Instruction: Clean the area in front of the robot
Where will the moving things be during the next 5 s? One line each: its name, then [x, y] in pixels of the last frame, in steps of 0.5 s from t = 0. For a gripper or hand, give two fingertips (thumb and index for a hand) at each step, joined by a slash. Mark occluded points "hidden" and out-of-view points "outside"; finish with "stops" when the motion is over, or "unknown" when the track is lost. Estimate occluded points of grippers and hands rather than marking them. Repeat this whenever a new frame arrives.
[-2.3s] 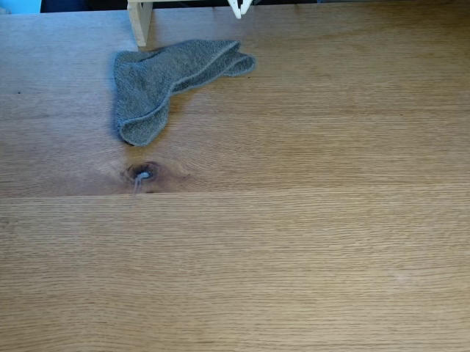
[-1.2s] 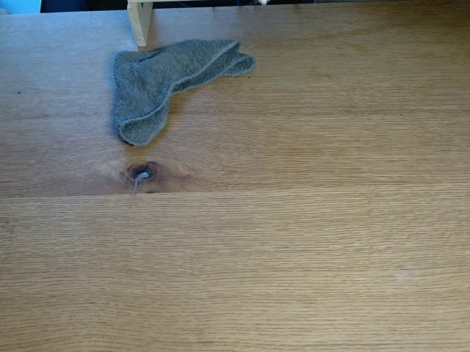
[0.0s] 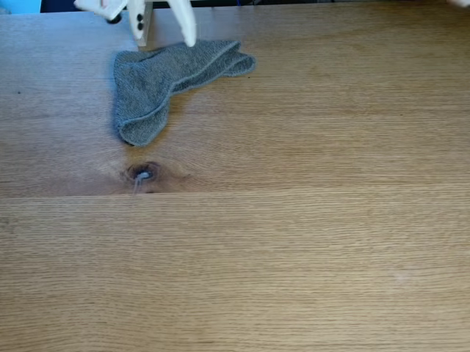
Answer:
grey cloth: [167, 82] [167, 81] [166, 80] [196, 57] [248, 69] [221, 136] [191, 172] [153, 171] [135, 175] [136, 186] [138, 198]
white teleoperation handle: hidden hidden [465, 4] hidden hidden hidden [456, 115] [460, 69] [456, 40] [444, 42] [433, 45]
white robot gripper: [140, 43]/[191, 45] [135, 56]/[173, 58] [130, 68]/[155, 70] [158, 44]/[181, 49] [221, 60]/[245, 51] [188, 127]/[213, 123] [151, 169]/[174, 171] [111, 169]/[132, 171] [92, 171]/[113, 174] [94, 184]/[116, 188] [96, 197]/[118, 202]
human hand: outside outside outside outside outside outside [467, 76]/[469, 115] [458, 50]/[460, 87] [443, 39]/[442, 74] [427, 50]/[422, 82] [411, 60]/[403, 89]

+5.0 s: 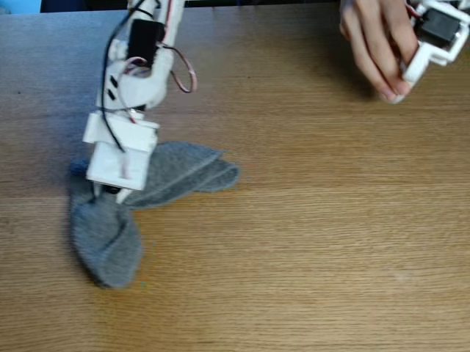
grey cloth: [138, 198] [148, 153] [174, 166] [149, 170] [106, 135] [102, 76] [116, 48] [132, 69] [141, 82] stops
white teleoperation handle: [433, 45] hidden [443, 95] [451, 61] hidden hidden hidden hidden hidden hidden hidden
white robot gripper: [96, 197]/[118, 202] [107, 157]/[131, 159] [138, 173]/[162, 172] [109, 170]/[131, 171] [61, 124]/[84, 129] [56, 62]/[81, 67] [74, 32]/[102, 38] [94, 44]/[133, 54] [150, 48]/[182, 55] [234, 36]/[240, 31] [222, 22]/[227, 19]
human hand: [411, 60]/[403, 89] outside [451, 99]/[433, 125] [460, 49]/[451, 75] outside outside outside outside outside outside outside

